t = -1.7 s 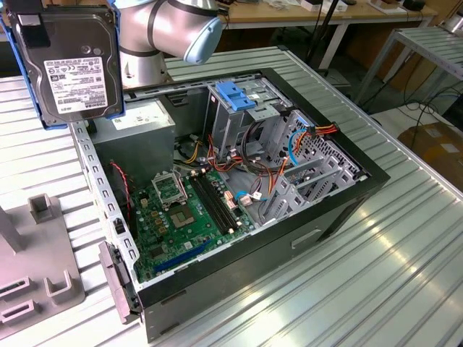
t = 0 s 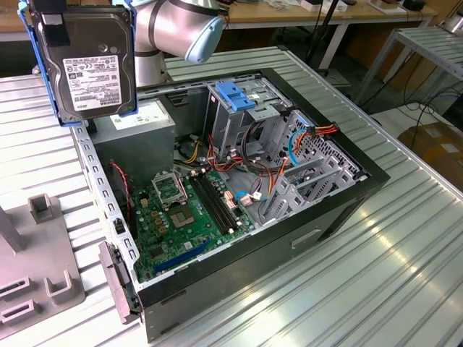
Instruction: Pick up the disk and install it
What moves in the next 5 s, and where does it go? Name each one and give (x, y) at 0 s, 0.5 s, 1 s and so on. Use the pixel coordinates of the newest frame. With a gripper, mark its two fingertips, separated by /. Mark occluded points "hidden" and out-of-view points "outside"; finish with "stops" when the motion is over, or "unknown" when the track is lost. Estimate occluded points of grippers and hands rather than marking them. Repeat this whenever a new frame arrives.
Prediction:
hard disk in blue caddy: (85, 64) (96, 63) (106, 62) (117, 61) (128, 60) (135, 60) (140, 65) (148, 68) (163, 69) (173, 68) (177, 68)
gripper: (57, 36)/(62, 47) (67, 35)/(71, 46) (76, 35)/(82, 45) (91, 33)/(97, 44) (102, 32)/(108, 43) (110, 33)/(117, 43) (114, 38)/(121, 48) (124, 42)/(131, 53) (141, 43)/(148, 53) (154, 43)/(162, 53) (155, 43)/(163, 53)

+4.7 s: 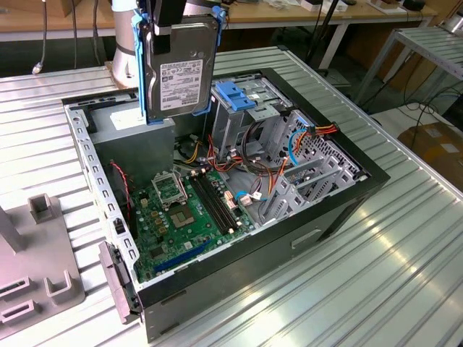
hard disk in blue caddy: (176, 68) (177, 68) (178, 69) (179, 70) (180, 72) (181, 74) (183, 76) (186, 79) (187, 80) (188, 82) (189, 84)
gripper: (155, 43)/(163, 53) (155, 43)/(163, 53) (156, 44)/(164, 54) (157, 45)/(165, 55) (157, 45)/(165, 56) (158, 46)/(166, 56) (162, 52)/(171, 62) (164, 53)/(173, 64) (164, 54)/(173, 65) (165, 55)/(174, 66) (167, 57)/(176, 68)

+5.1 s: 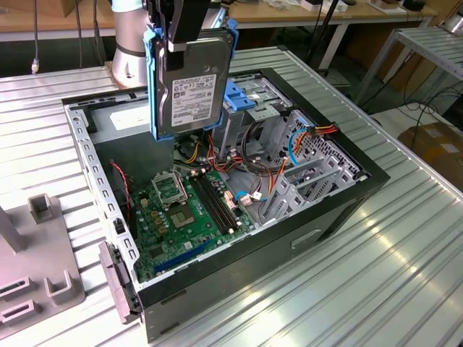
hard disk in blue caddy: (190, 84) (191, 85) (192, 86) (193, 87) (195, 87) (197, 85) (200, 84) (202, 82) (207, 81) (213, 80) (220, 79)
gripper: (167, 57)/(176, 69) (171, 60)/(180, 72) (172, 61)/(181, 72) (172, 61)/(181, 72) (173, 61)/(182, 72) (172, 55)/(182, 67) (172, 55)/(182, 66) (177, 54)/(187, 66) (186, 53)/(196, 64) (193, 52)/(203, 63) (201, 51)/(211, 62)

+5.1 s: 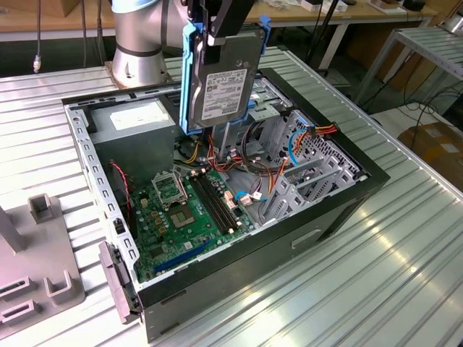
hard disk in blue caddy: (221, 79) (227, 84) (231, 89) (236, 95) (245, 104) (257, 111) (270, 116) (276, 115) (282, 114) (286, 114) (289, 116)
gripper: (202, 52)/(212, 62) (207, 56)/(217, 68) (213, 62)/(224, 73) (219, 67)/(230, 78) (228, 76)/(240, 89) (237, 85)/(250, 98) (251, 87)/(264, 101) (267, 86)/(280, 99) (270, 85)/(284, 98) stops

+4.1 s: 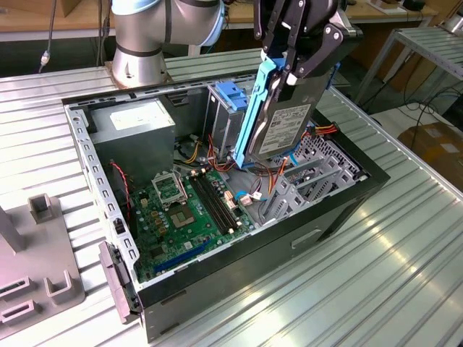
hard disk in blue caddy: (284, 114) (287, 115) (290, 116) (293, 117) (298, 118) (306, 118) (313, 118) (318, 119) (323, 119) (327, 119) (330, 120)
gripper: (270, 85)/(284, 98) (270, 85)/(284, 98) (271, 85)/(284, 98) (276, 89)/(290, 102) (286, 90)/(300, 103) (295, 91)/(308, 103) (300, 91)/(314, 104) (307, 93)/(321, 105) (314, 94)/(327, 105) (319, 94)/(333, 106) (320, 94)/(333, 106)

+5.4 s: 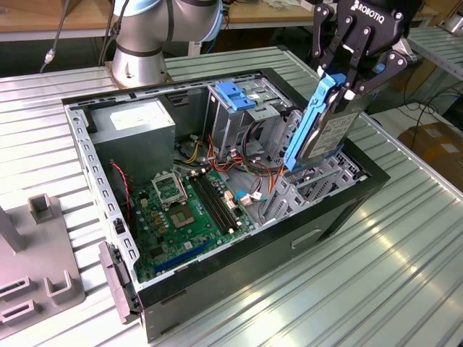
hard disk in blue caddy: (332, 121) (333, 122) (334, 125) (336, 130) (337, 133) (337, 135) (336, 136) (335, 136) stops
gripper: (323, 96)/(337, 108) (324, 96)/(338, 109) (325, 100)/(339, 113) (327, 106)/(341, 119) (328, 109)/(342, 122) (328, 111)/(342, 124) (328, 112)/(341, 125) stops

